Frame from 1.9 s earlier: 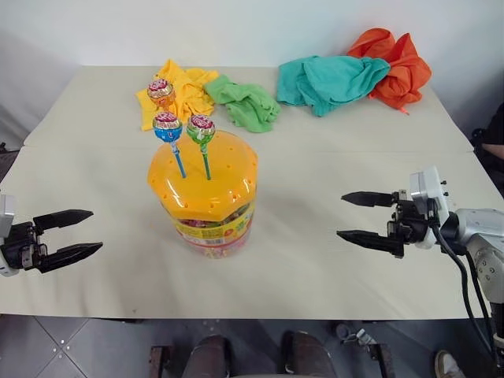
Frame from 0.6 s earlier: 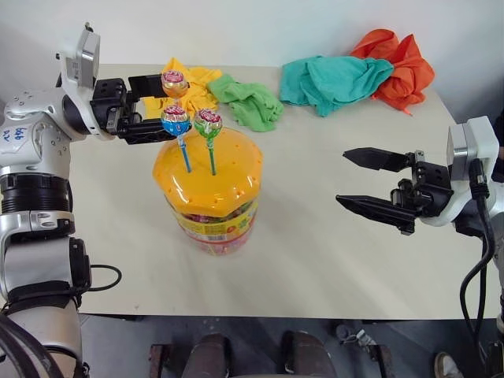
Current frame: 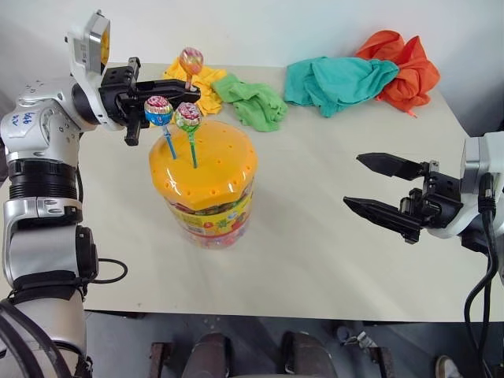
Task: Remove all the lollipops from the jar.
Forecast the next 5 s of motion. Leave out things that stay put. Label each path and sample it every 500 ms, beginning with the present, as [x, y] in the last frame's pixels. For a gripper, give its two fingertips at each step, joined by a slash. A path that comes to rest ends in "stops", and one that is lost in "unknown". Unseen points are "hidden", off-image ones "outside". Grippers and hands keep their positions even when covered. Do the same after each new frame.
orange lollipop: [189, 76] [160, 35] [98, 174] [84, 216] [85, 229] [78, 233] stops
blue lollipop: [161, 122] [157, 120] [159, 119] [159, 119] [160, 119] [150, 120] [153, 120] [154, 94] [125, 60] [105, 159] [112, 176]
green lollipop: [190, 130] [184, 131] [185, 129] [185, 128] [186, 128] [177, 130] [180, 129] [180, 125] [169, 126] [176, 124] [175, 124]
left gripper: [198, 88]/[201, 95] [169, 49]/[172, 54] [102, 180]/[105, 184] [95, 202]/[99, 206] [97, 168]/[111, 177] [121, 120]/[122, 151] [168, 115]/[166, 158] [176, 109]/[177, 116] [151, 73]/[153, 79] [116, 165]/[119, 168] [122, 182]/[125, 184]
right gripper: [356, 158]/[343, 198] [357, 148]/[348, 194] [340, 157]/[341, 204] [338, 156]/[339, 203] [343, 151]/[342, 197] [339, 143]/[336, 195] [340, 146]/[339, 198] [348, 144]/[343, 195] [350, 146]/[347, 198] [342, 168]/[350, 222] [333, 172]/[340, 225]

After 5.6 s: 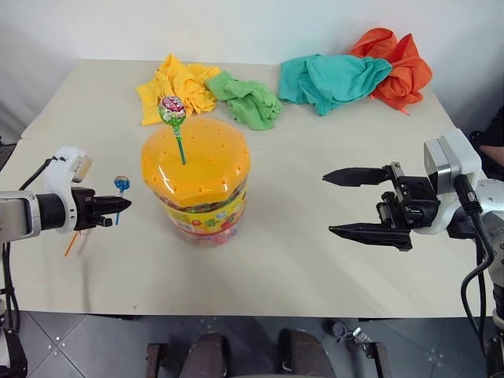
orange lollipop: [80, 231] [80, 231] [78, 231] [76, 232] [64, 241] [59, 245] [58, 246] [59, 244] [59, 244] [63, 242] [65, 241]
blue lollipop: [121, 196] [161, 208] [162, 207] [161, 208] [150, 213] [146, 214] [144, 215] [146, 214] [146, 214] [149, 213] [150, 212]
green lollipop: [175, 124] [175, 124] [172, 124] [169, 124] [150, 128] [145, 131] [135, 131] [153, 36] [273, 49] [314, 122] [314, 157]
left gripper: [128, 201]/[131, 203] [131, 210]/[135, 213] [135, 176]/[136, 200] [139, 133]/[135, 180] [70, 150]/[73, 192] [64, 171]/[66, 213] [61, 181]/[62, 228] [53, 198]/[58, 247] [58, 198]/[62, 249] [63, 196]/[71, 244] [65, 192]/[80, 231]
right gripper: [322, 178]/[328, 228] [326, 170]/[330, 220] [293, 149]/[294, 199] [251, 125]/[247, 176] [182, 113]/[180, 170] [140, 108]/[135, 163] [121, 140]/[121, 148] [128, 43]/[128, 50] [252, 63]/[251, 68] [317, 134]/[311, 143] [342, 172]/[328, 186]

